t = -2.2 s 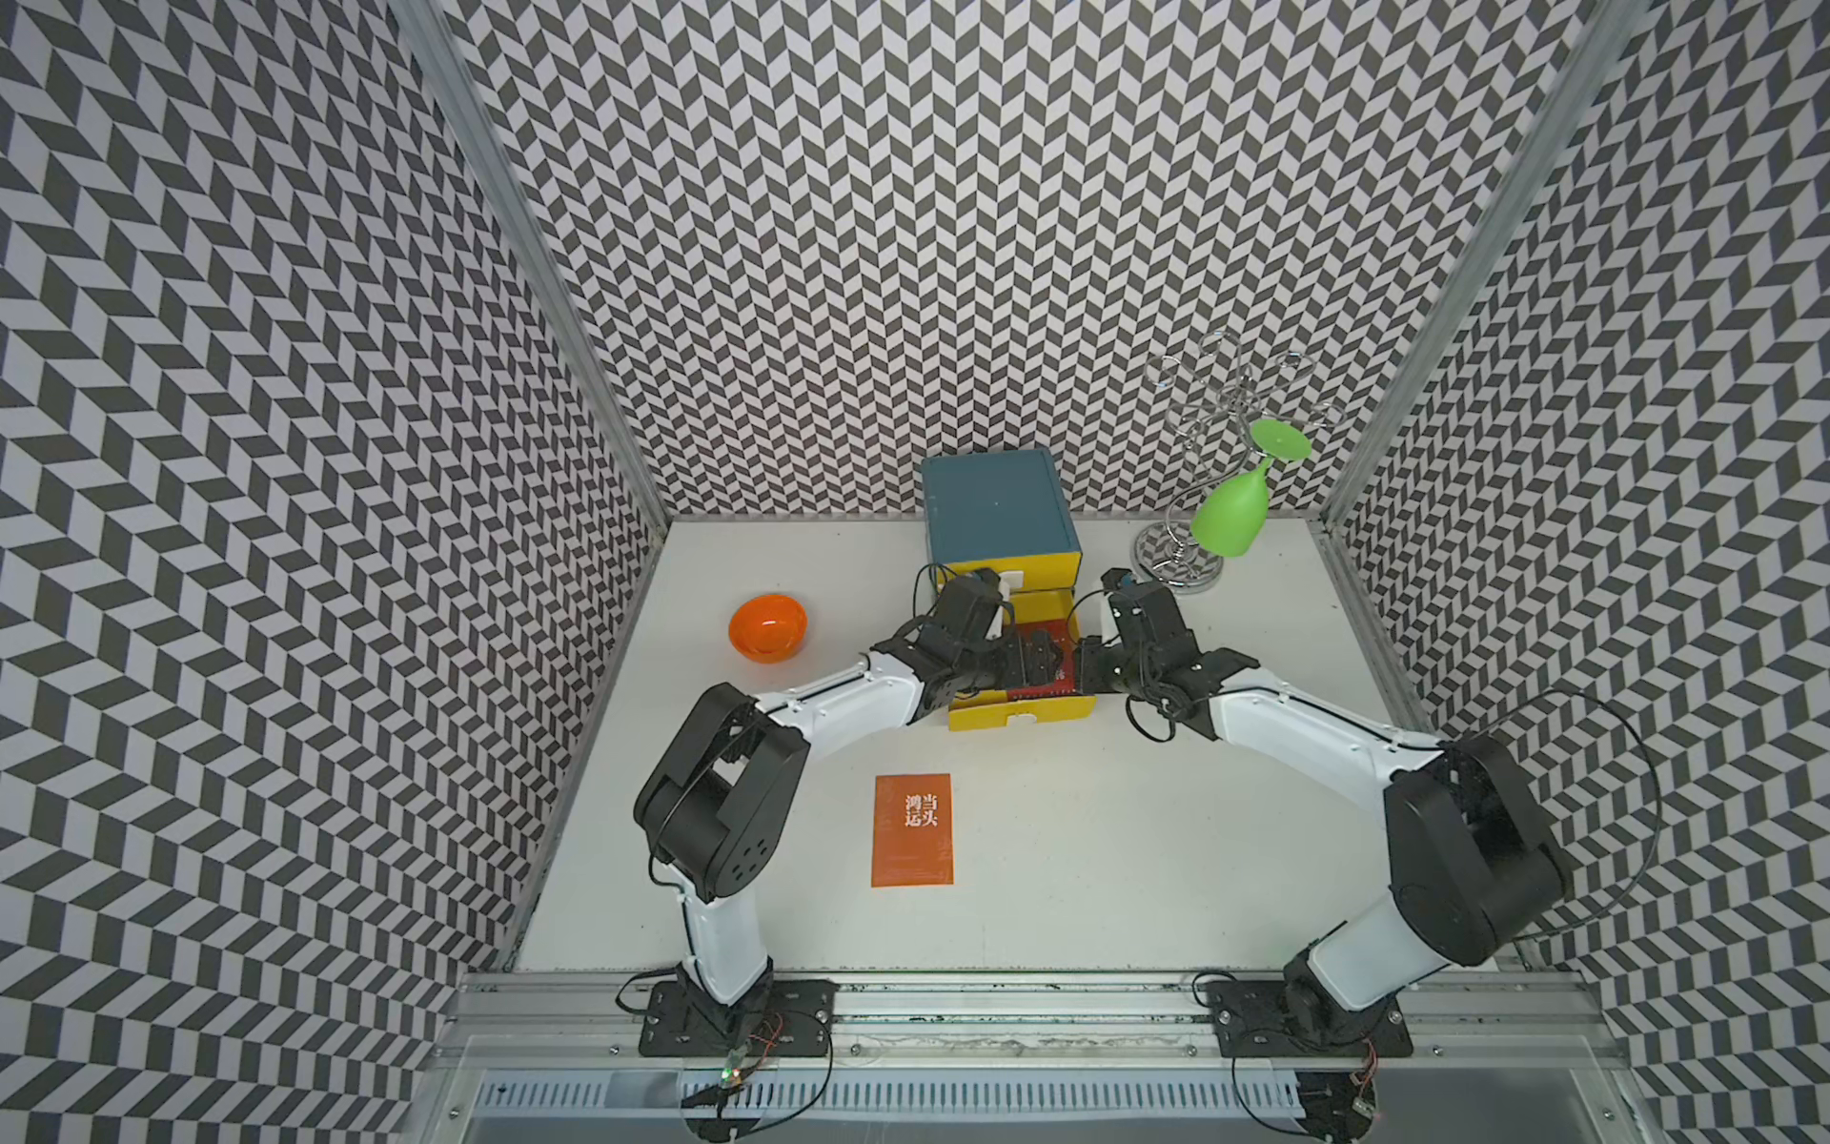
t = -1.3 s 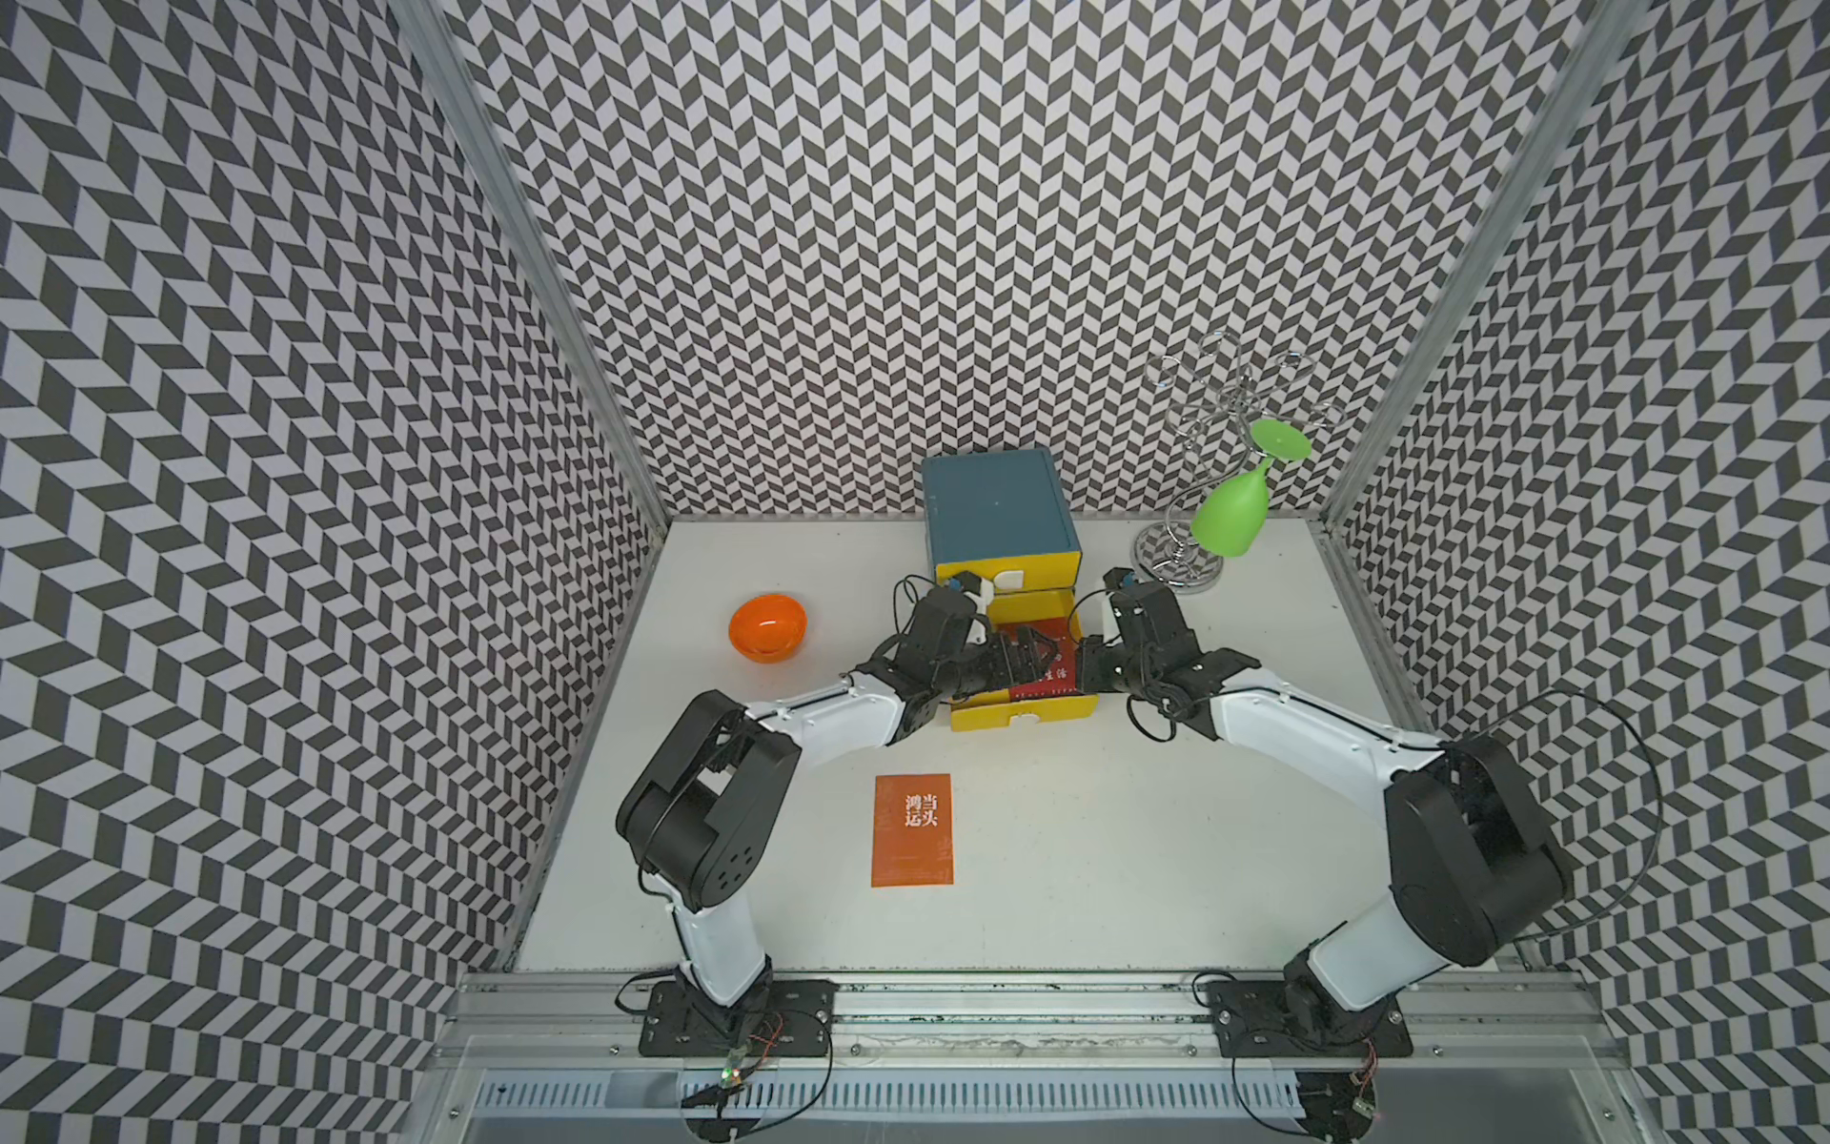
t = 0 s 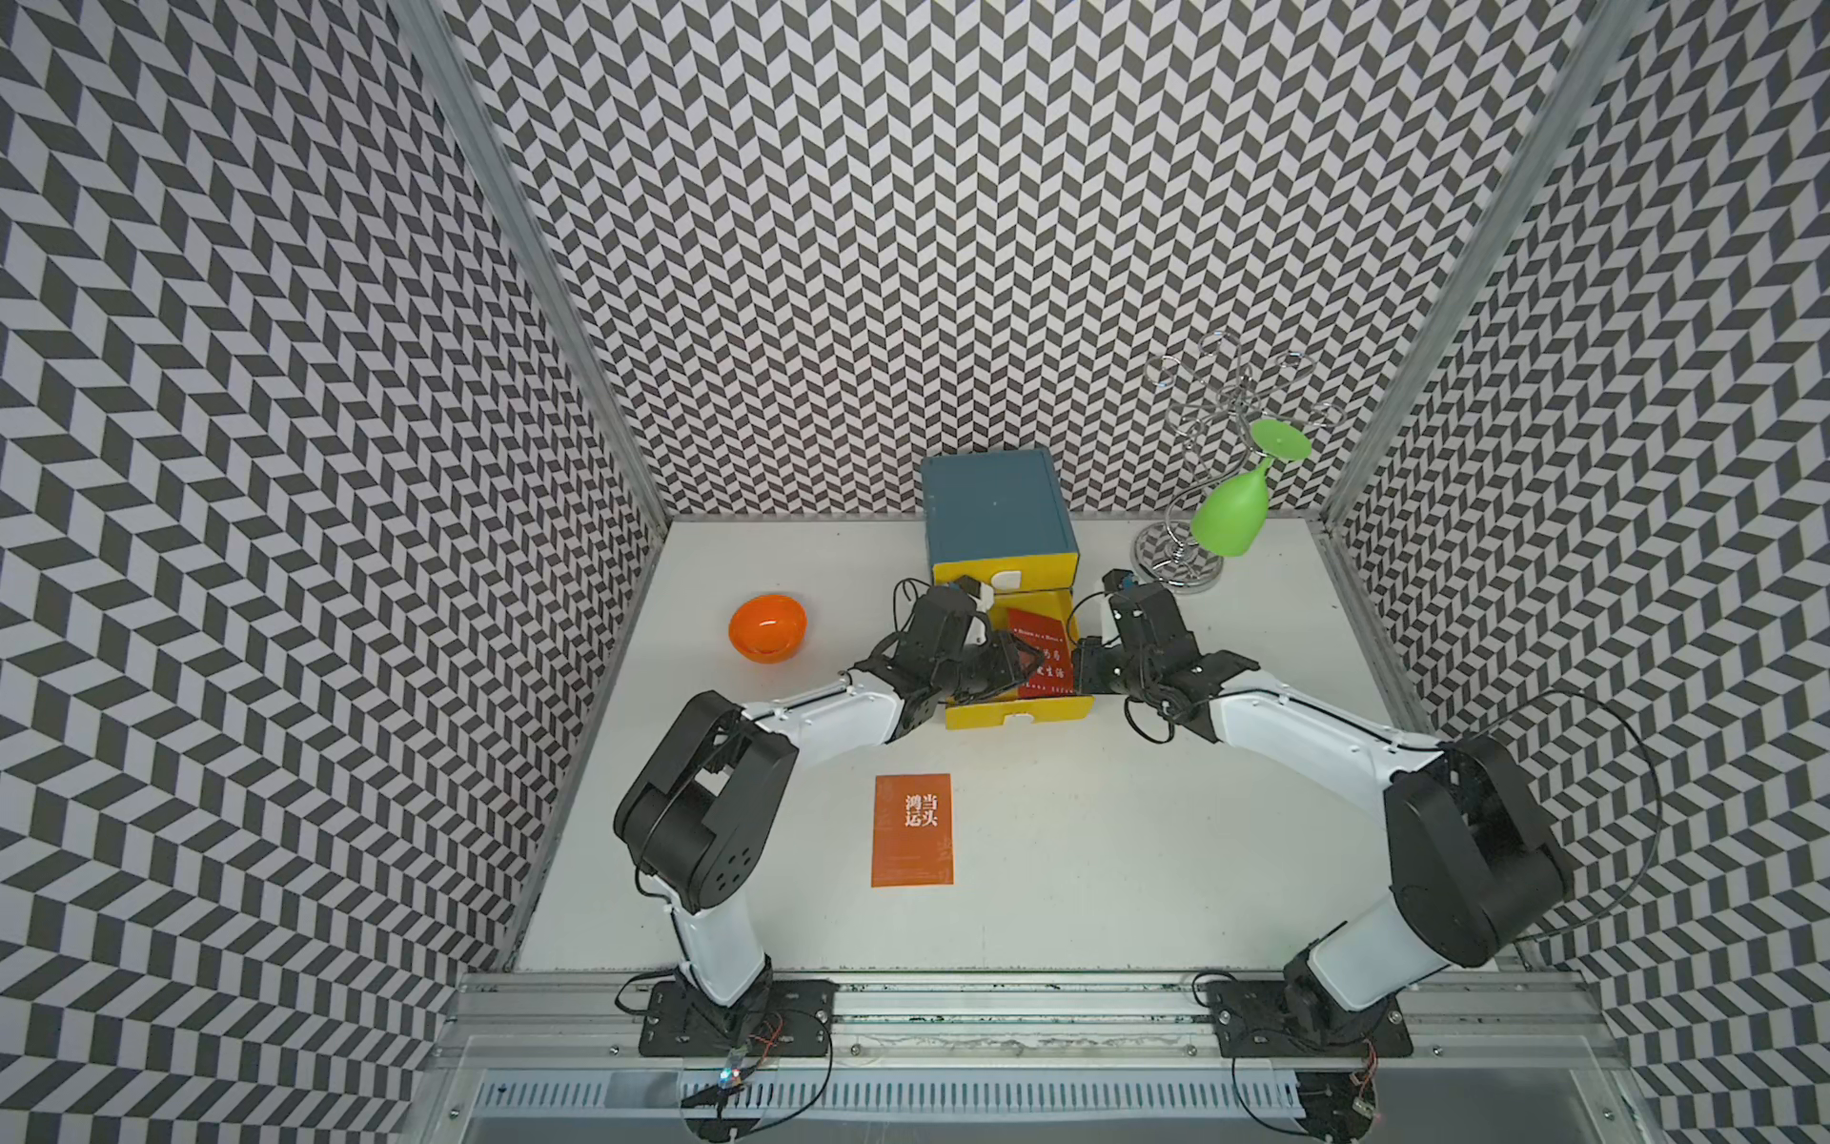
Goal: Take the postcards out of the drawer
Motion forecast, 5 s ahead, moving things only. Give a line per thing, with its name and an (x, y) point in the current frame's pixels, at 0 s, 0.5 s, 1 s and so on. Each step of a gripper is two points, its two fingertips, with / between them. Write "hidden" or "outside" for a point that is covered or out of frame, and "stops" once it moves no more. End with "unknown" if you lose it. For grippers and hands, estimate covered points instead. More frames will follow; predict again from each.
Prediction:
red postcard with two lines of characters: (1038, 655) (1030, 652) (1029, 640) (1027, 654) (1041, 660) (1057, 666) (1061, 739) (1059, 809) (1045, 842) (1028, 834) (1021, 824)
robot's left gripper: (1028, 664)/(1043, 657) (1022, 661)/(1023, 660) (1020, 643)/(1021, 643) (1011, 659)/(1012, 658) (1026, 652)/(1027, 651) (1034, 668)/(1034, 667) (981, 673)/(1008, 671) (900, 679)/(941, 675) (887, 679)/(932, 674) stops
robot's right gripper: (1070, 657)/(1077, 657) (1069, 657)/(1077, 657) (1057, 657)/(1085, 658) (1083, 617)/(1122, 618) (1085, 660)/(1113, 653) (1077, 679)/(1080, 677) (1092, 716)/(1093, 715) (1081, 841)/(1082, 841) (1064, 853)/(1066, 853) (1049, 842)/(1051, 842) (1041, 832)/(1043, 832)

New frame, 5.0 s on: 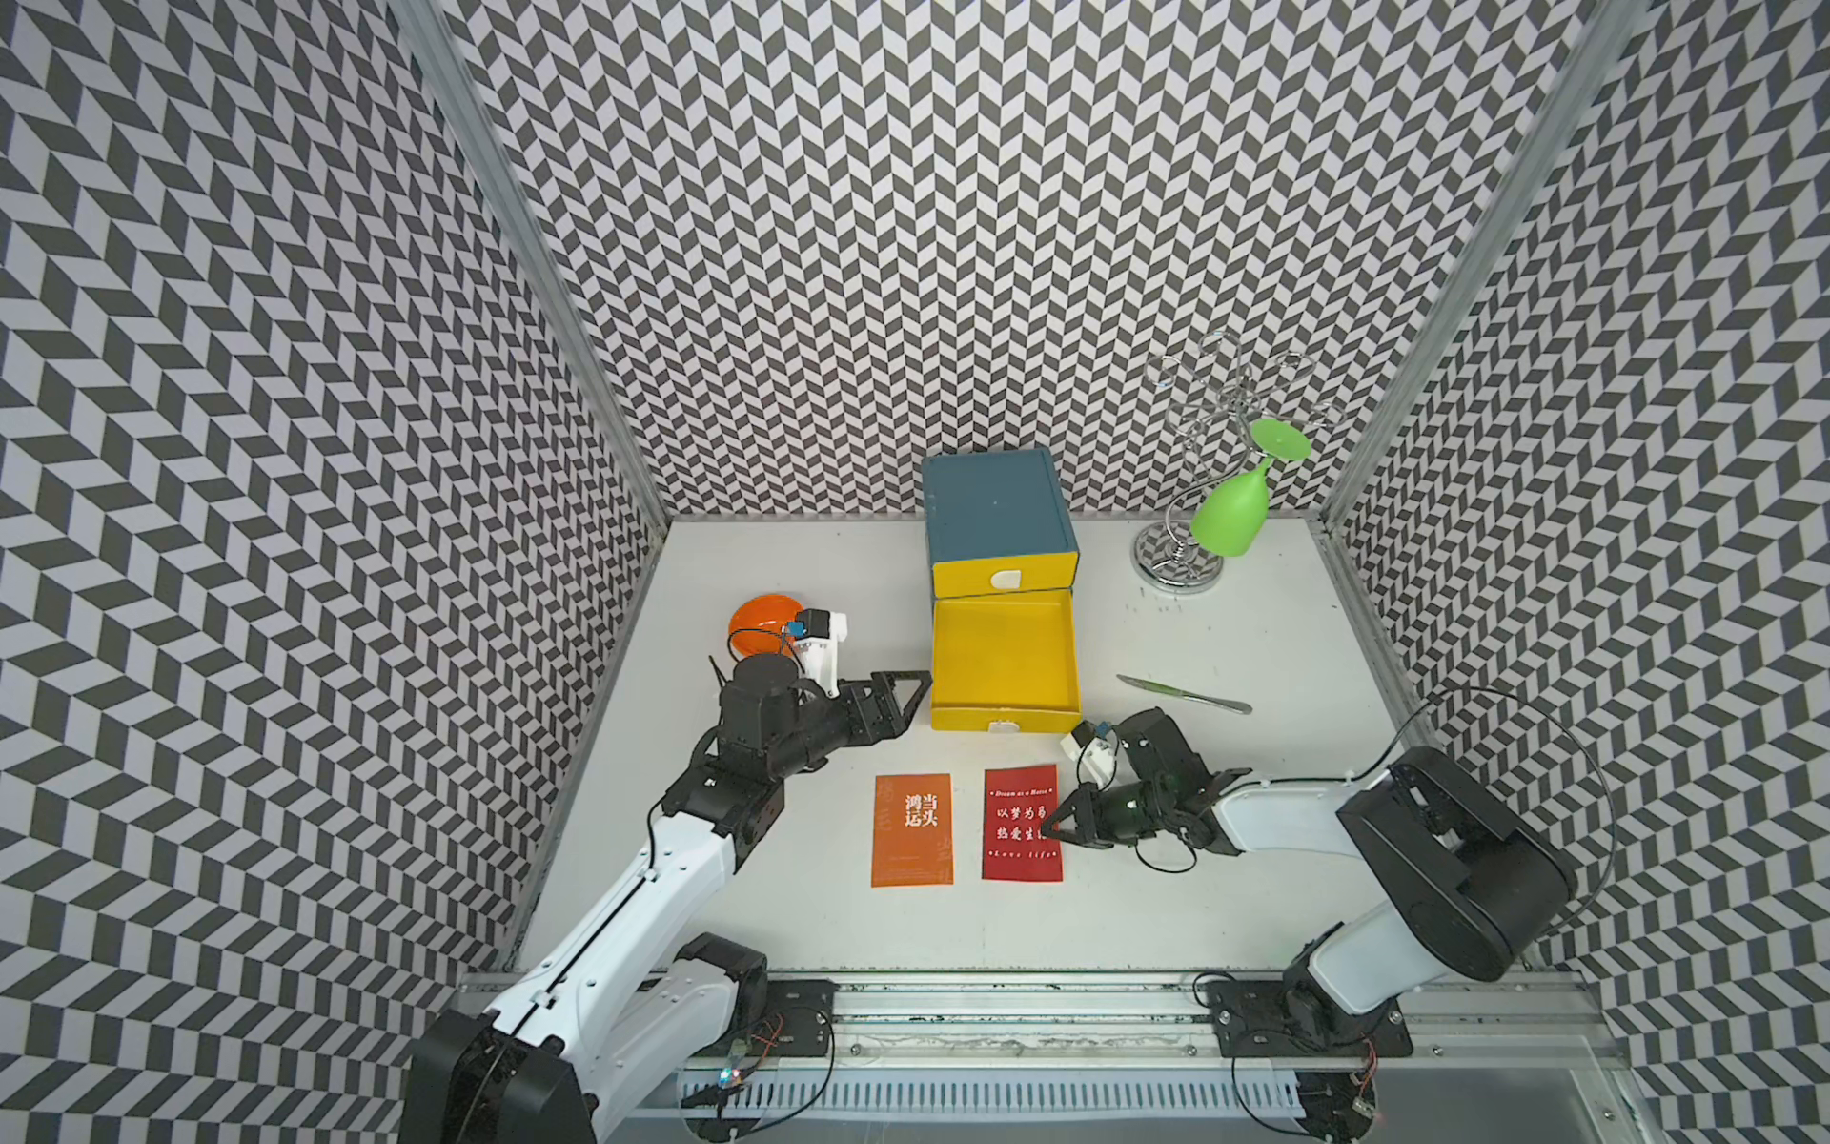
yellow drawer: (1006, 664) (1001, 661) (1001, 661) (1001, 661) (1001, 661) (1001, 661) (1001, 661) (1003, 660) (1005, 654) (1003, 634) (1001, 614)
robot's left gripper: (882, 684)/(927, 677) (882, 688)/(927, 681) (882, 693)/(927, 686) (881, 694)/(926, 686) (879, 694)/(925, 685) (877, 669)/(925, 662) (902, 550)/(952, 546) (916, 534)/(960, 531) stops
robot's right gripper: (1041, 832)/(1043, 832) (1042, 833)/(1044, 833) (1038, 826)/(1050, 827) (1037, 819)/(1056, 820) (1041, 819)/(1061, 820) (1062, 807)/(1081, 809) (1068, 745)/(1088, 749) (1064, 733)/(1082, 737) (1060, 707)/(1079, 712) (1057, 686)/(1075, 691) (1052, 633)/(1070, 640)

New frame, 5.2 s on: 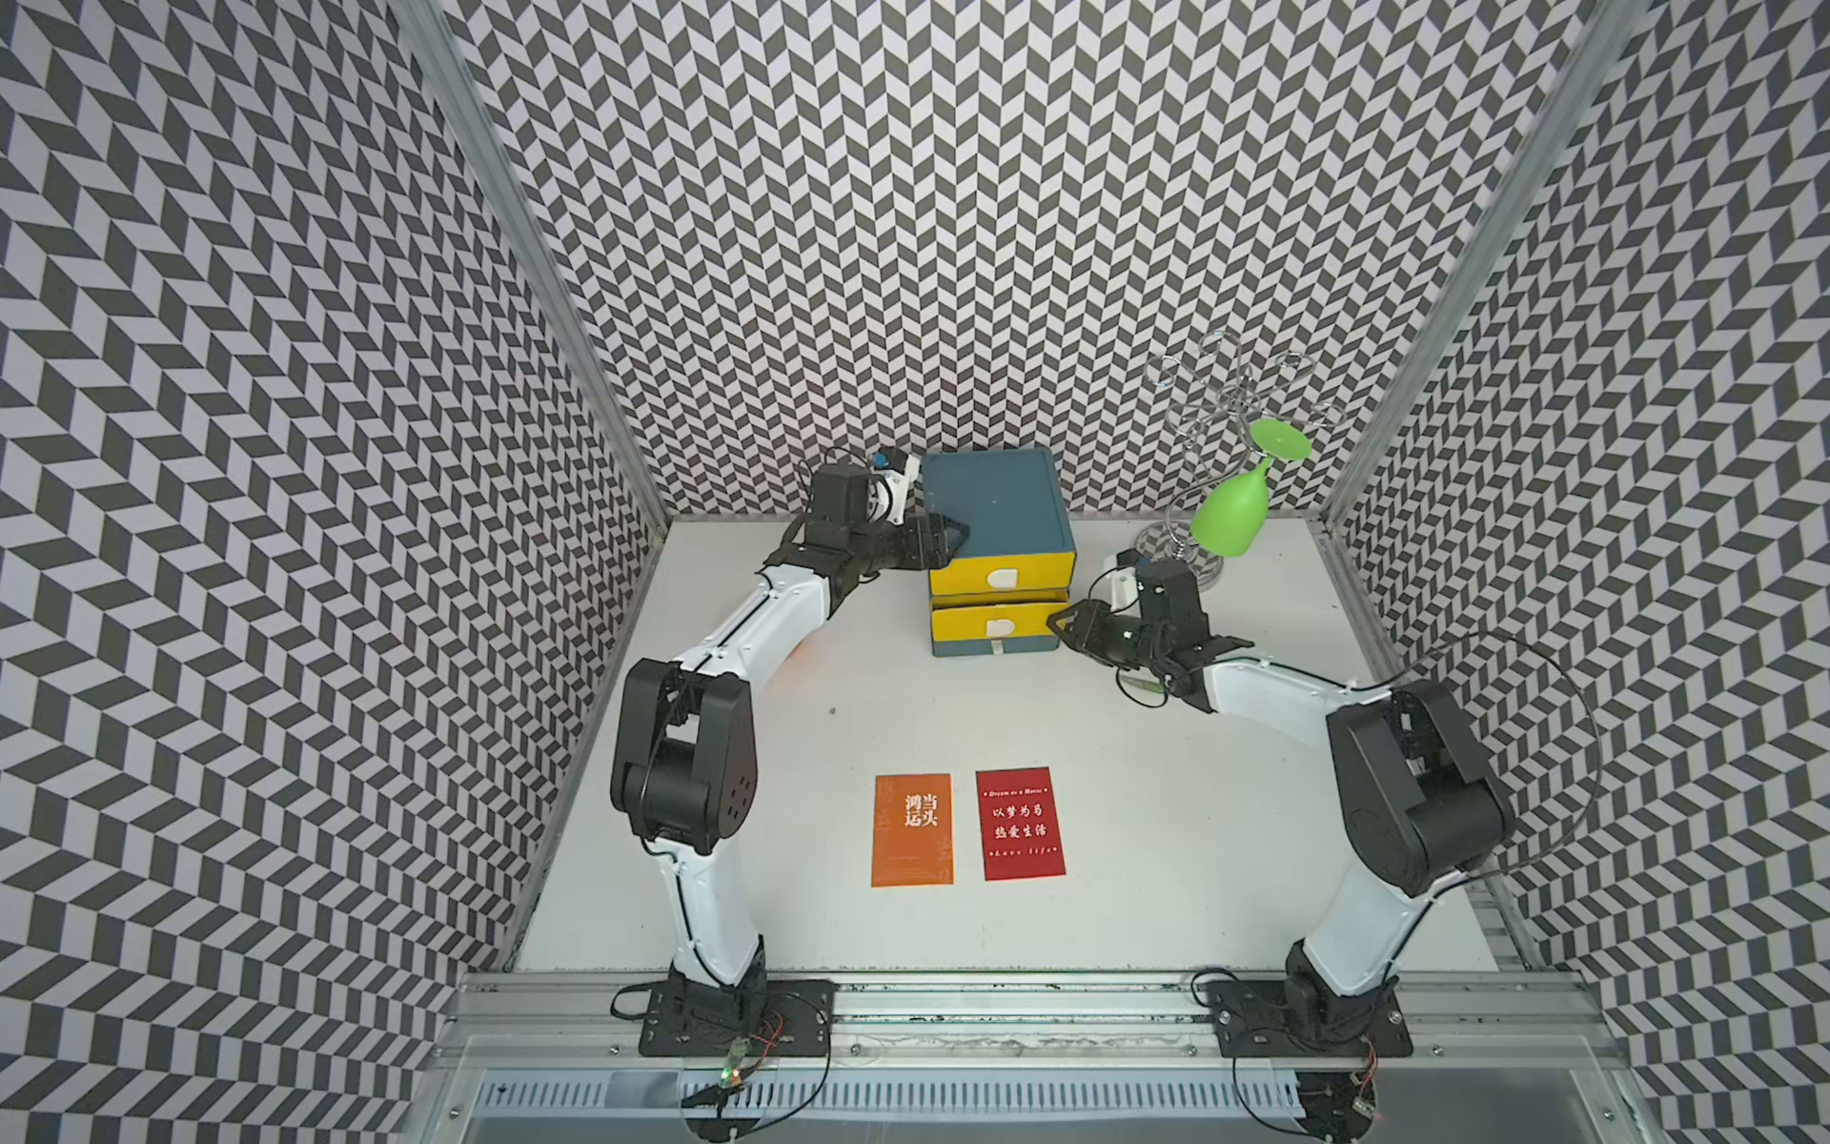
red postcard with three lines of characters: hidden hidden hidden hidden hidden hidden hidden (1004, 609) (1006, 632) (1009, 658) (1012, 678)
teal drawer: (998, 626) (998, 626) (998, 626) (998, 626) (998, 626) (998, 626) (998, 626) (1004, 638) (1009, 655) (1009, 672) (1012, 686)
robot's left gripper: (925, 533)/(967, 533) (926, 532)/(967, 533) (921, 531)/(966, 530) (891, 468)/(937, 465) (907, 484)/(945, 479) (920, 492)/(957, 487) stops
robot's right gripper: (1049, 619)/(1066, 628) (1047, 604)/(1061, 616) (1054, 622)/(1066, 636) (1020, 648)/(1030, 663) (1006, 657)/(1012, 674) (996, 644)/(1000, 660) (996, 646)/(997, 651) (1007, 666)/(1008, 668) (1013, 693)/(1013, 696) (1015, 725)/(1016, 727) (1020, 746)/(1021, 748)

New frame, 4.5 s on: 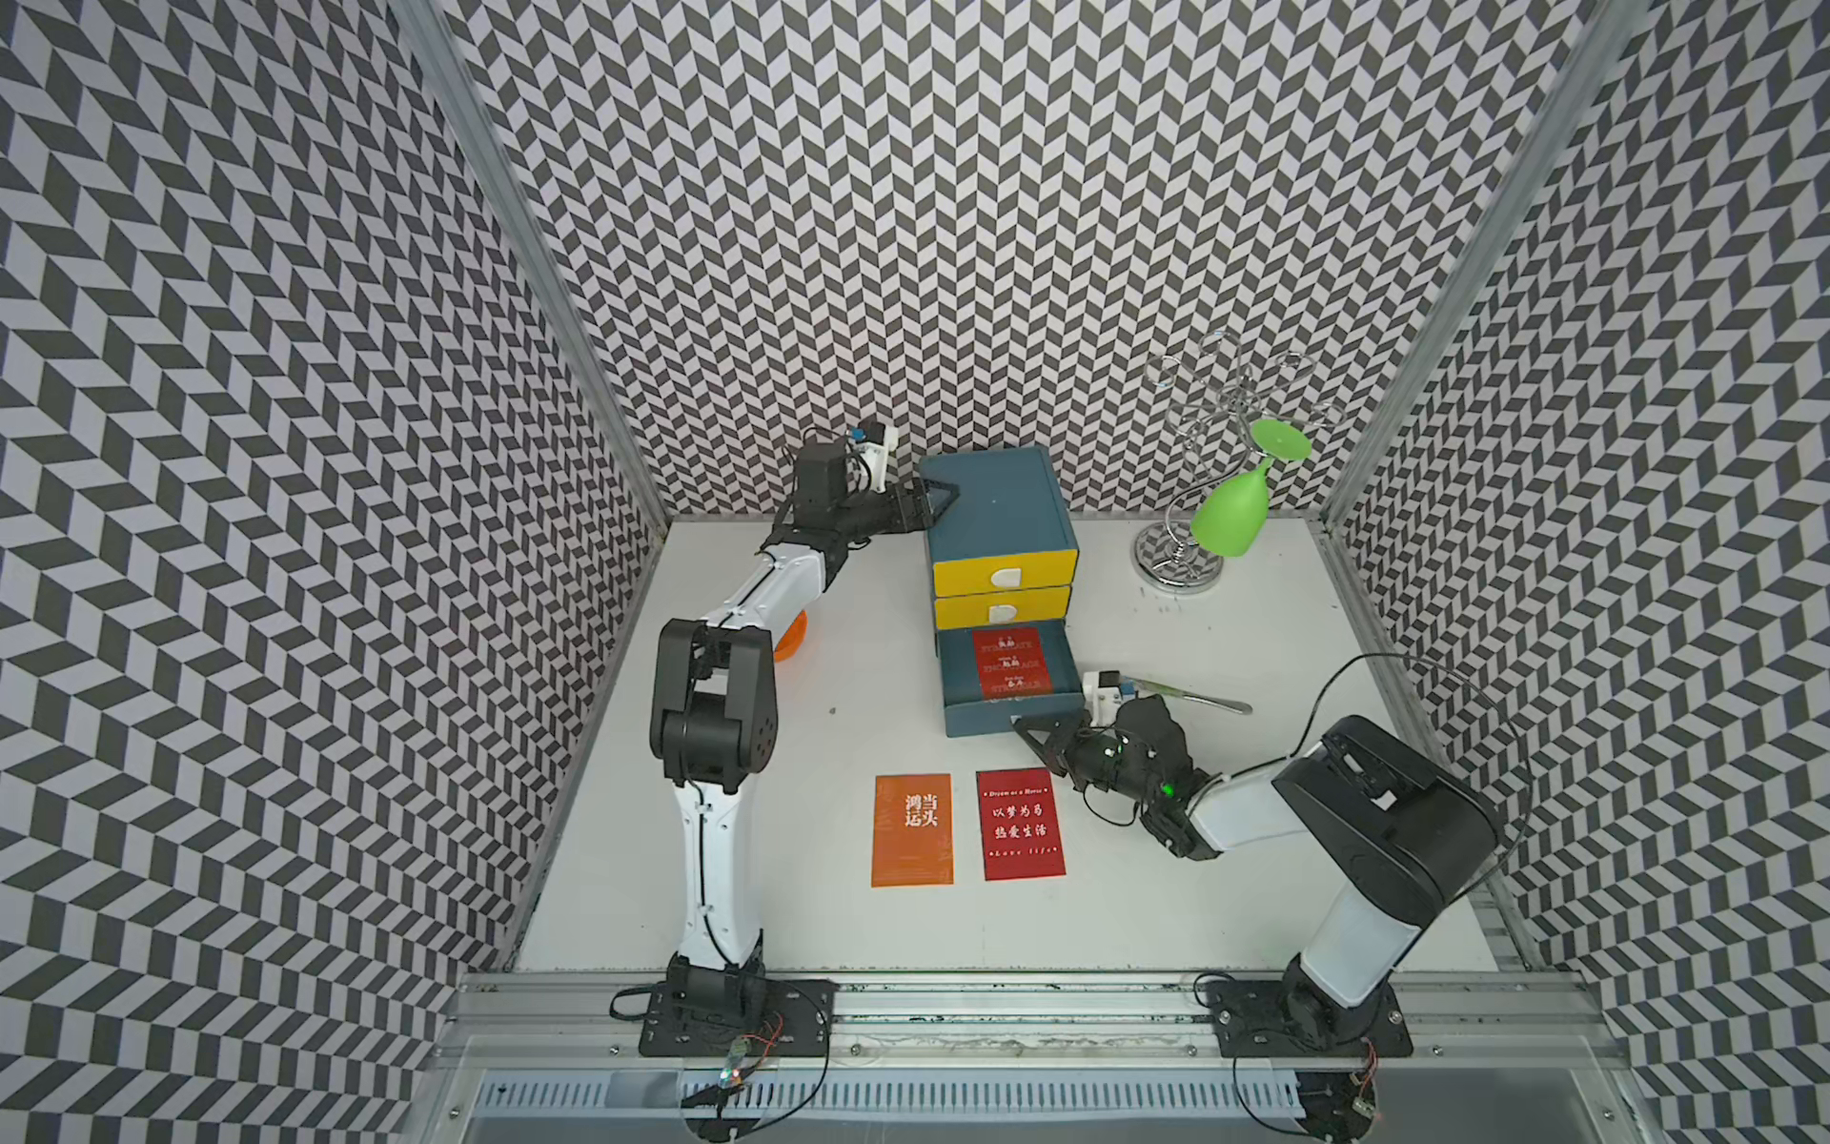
robot's left gripper: (922, 496)/(958, 492) (922, 496)/(958, 492) (921, 496)/(958, 492) (908, 474)/(947, 467) (877, 535)/(923, 529) (908, 678)/(948, 669) (925, 696)/(963, 691) (933, 710)/(970, 705) stops
robot's right gripper: (1015, 725)/(1016, 727) (1020, 746)/(1021, 748) (1018, 748)/(1027, 760) (1024, 712)/(1044, 727) (1026, 650)/(1065, 657) (1003, 682)/(1050, 683) (996, 678)/(1048, 680) stops

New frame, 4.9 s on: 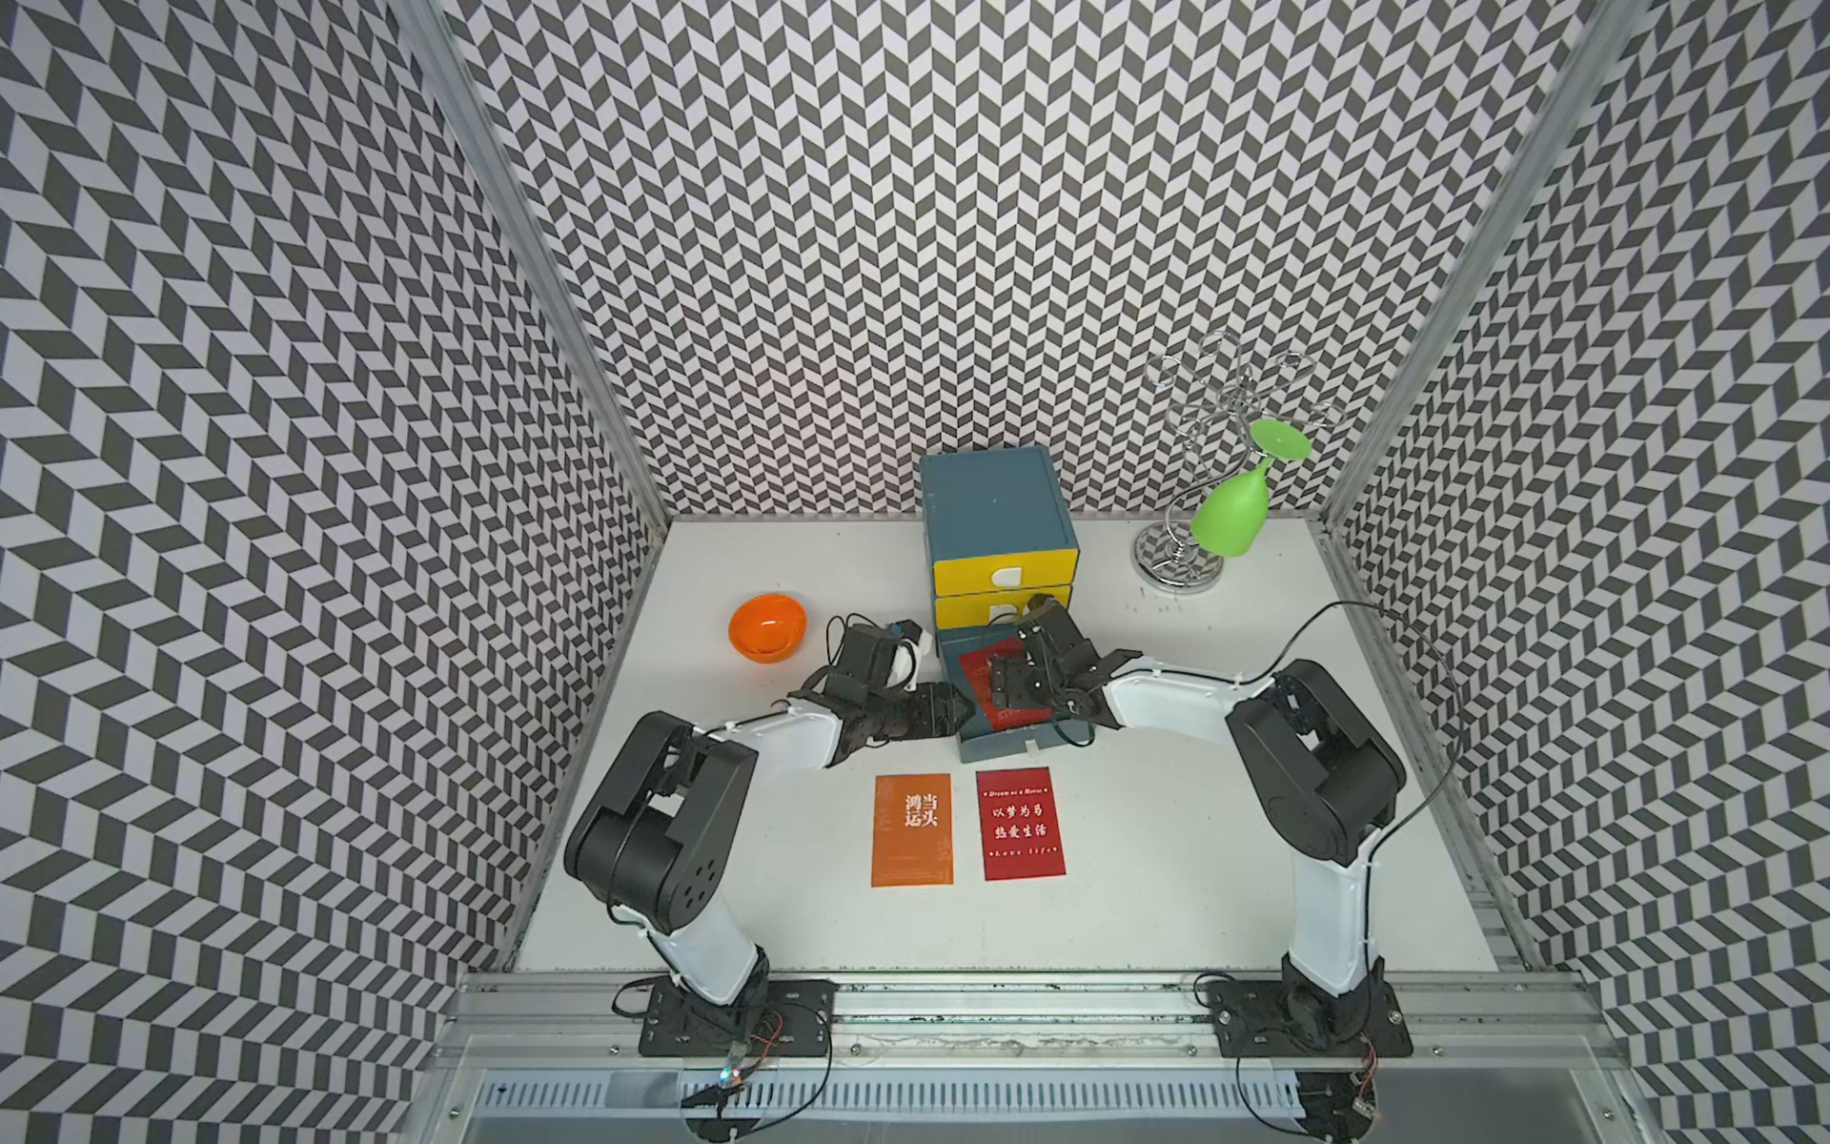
robot's right gripper: (991, 678)/(1045, 679) (974, 682)/(1023, 685) (976, 676)/(1025, 682) (978, 677)/(1027, 680) (971, 677)/(1014, 682) (967, 683)/(1003, 688) (970, 685)/(1003, 692) (983, 675)/(1026, 681) (976, 686)/(1018, 689) stops

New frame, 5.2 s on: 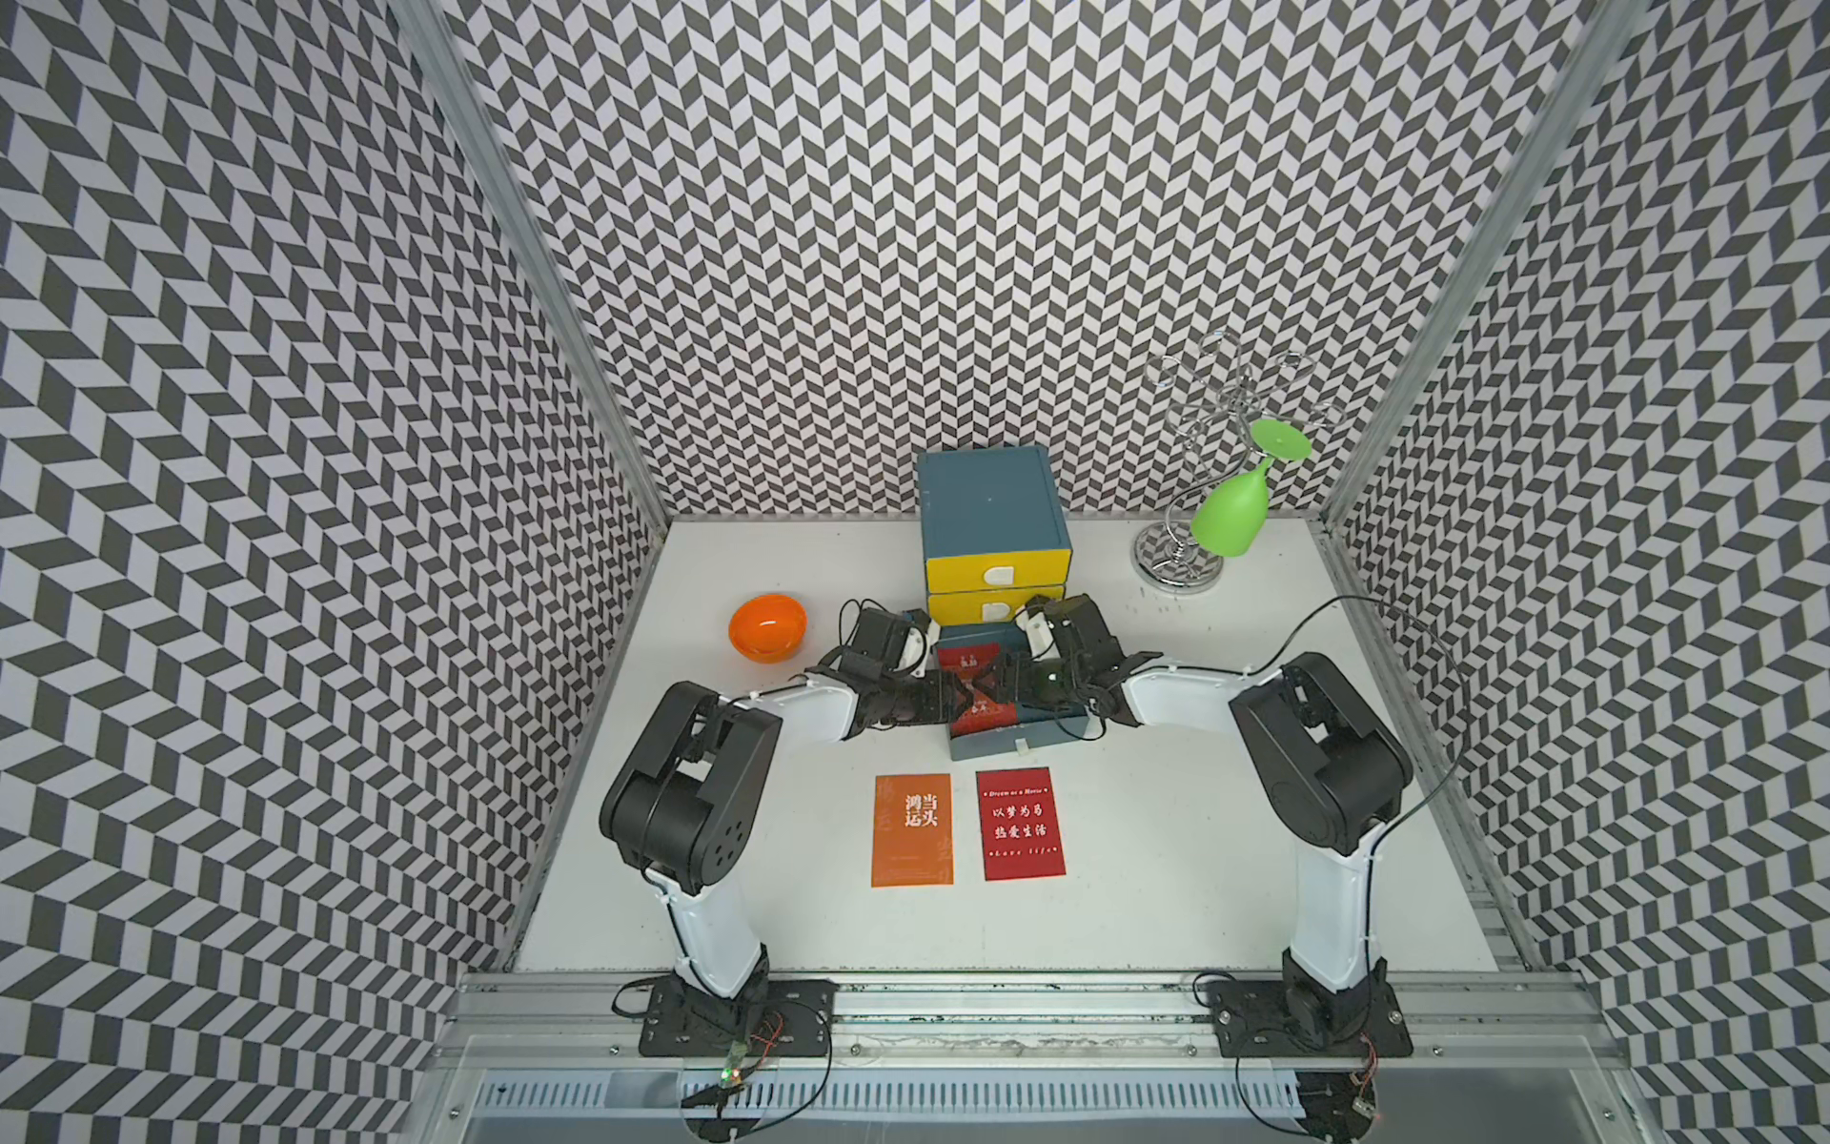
red postcard with three lines of characters: (978, 689) (975, 689) (969, 678) (973, 678) (984, 678) (1012, 689) (1065, 723) (1100, 785) (1117, 823) stops
robot's left gripper: (943, 704)/(974, 701) (942, 705)/(973, 702) (946, 704)/(976, 702) (951, 706)/(982, 703) (948, 695)/(983, 692) (933, 645)/(969, 641) (934, 664)/(968, 663) stops
robot's right gripper: (972, 682)/(1006, 689) (972, 681)/(1004, 687) (960, 663)/(987, 666) (968, 672)/(987, 676) (994, 678)/(996, 679) (1009, 656)/(1011, 656) (1080, 703)/(1082, 704) (1126, 803)/(1128, 804) (1138, 835)/(1140, 836) stops

